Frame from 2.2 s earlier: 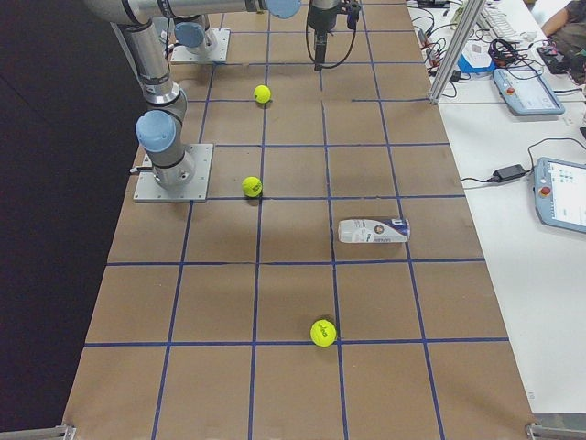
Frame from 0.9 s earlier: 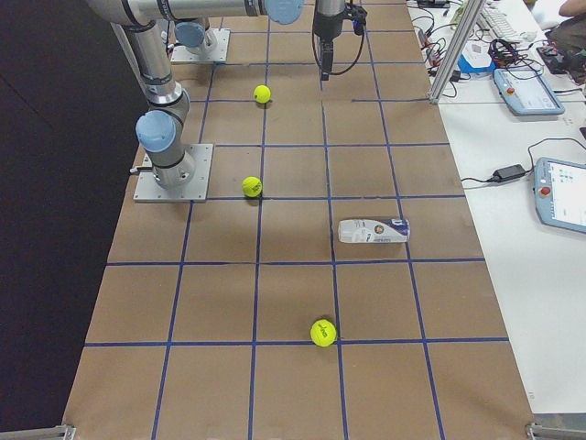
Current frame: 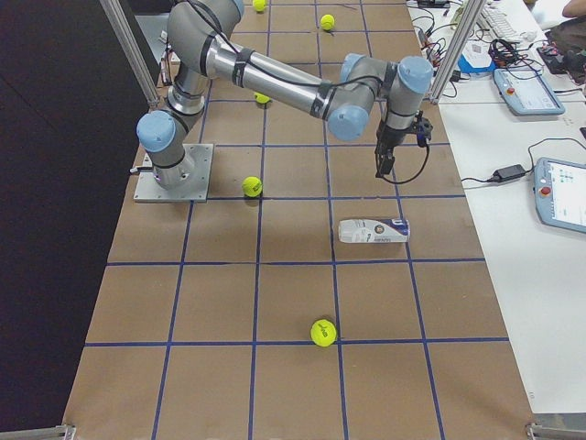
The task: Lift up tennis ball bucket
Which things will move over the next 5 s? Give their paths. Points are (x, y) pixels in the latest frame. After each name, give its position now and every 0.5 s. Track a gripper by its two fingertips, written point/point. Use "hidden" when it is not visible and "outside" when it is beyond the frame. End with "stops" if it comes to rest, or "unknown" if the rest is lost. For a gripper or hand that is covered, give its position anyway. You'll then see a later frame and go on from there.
white tennis ball can: (374, 231) (374, 231) (374, 231) (374, 231) (374, 230) (374, 229) (380, 206) (384, 169) (370, 119) (360, 90) (353, 87)
robot's right gripper: (378, 155)/(379, 178) (385, 200)/(389, 223) (378, 214)/(382, 237) (368, 221)/(371, 245) (367, 224)/(371, 247) (365, 225)/(369, 241) (370, 212)/(379, 227) (377, 163)/(392, 173) (364, 108)/(382, 111) (350, 86)/(368, 84) (340, 84)/(357, 81)

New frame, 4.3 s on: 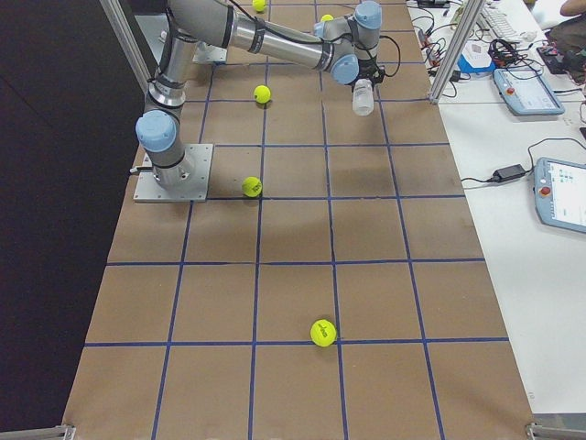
white tennis ball can: (363, 91) (356, 88) (349, 86) (342, 83) stops
robot's left gripper: outside outside outside outside outside outside outside outside/(318, 4) (327, 31)/(330, 35) (338, 53)/(342, 55) (337, 59)/(342, 59)
robot's right gripper: (354, 90)/(371, 90) (345, 87)/(363, 85) (335, 83)/(352, 80) (333, 81)/(354, 80) (359, 85)/(382, 87) (368, 108)/(393, 119) (349, 94)/(371, 109) (320, 70)/(339, 88) (323, 73)/(332, 95) (322, 70)/(326, 93) (321, 68)/(320, 91)

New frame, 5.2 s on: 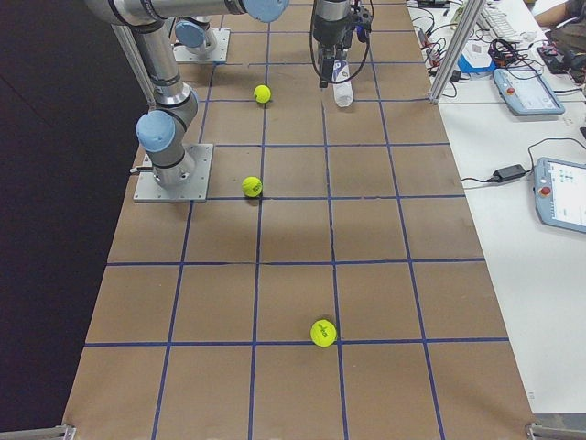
white tennis ball can: (342, 83) (343, 82) (344, 82) (344, 80) (349, 69) (353, 58) (356, 51) (357, 50) (358, 54) stops
robot's left gripper: (336, 60)/(342, 60) (334, 67)/(339, 66) (336, 69)/(340, 68) (341, 63)/(341, 62) (345, 46)/(345, 46) (348, 37)/(349, 37) (352, 36)/(351, 37) (354, 40)/(353, 40) (355, 46)/(354, 47) (354, 45)/(352, 49) (353, 13)/(346, 25)
robot's right gripper: (322, 64)/(323, 87) (314, 56)/(319, 76) (314, 63)/(318, 84) (317, 58)/(317, 78) (322, 54)/(320, 74) (325, 56)/(324, 76) stops

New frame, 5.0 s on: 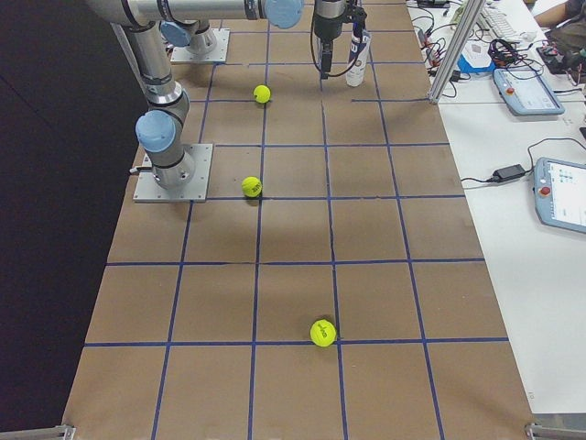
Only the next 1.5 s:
robot's left gripper: (352, 12)/(345, 24) outside outside outside

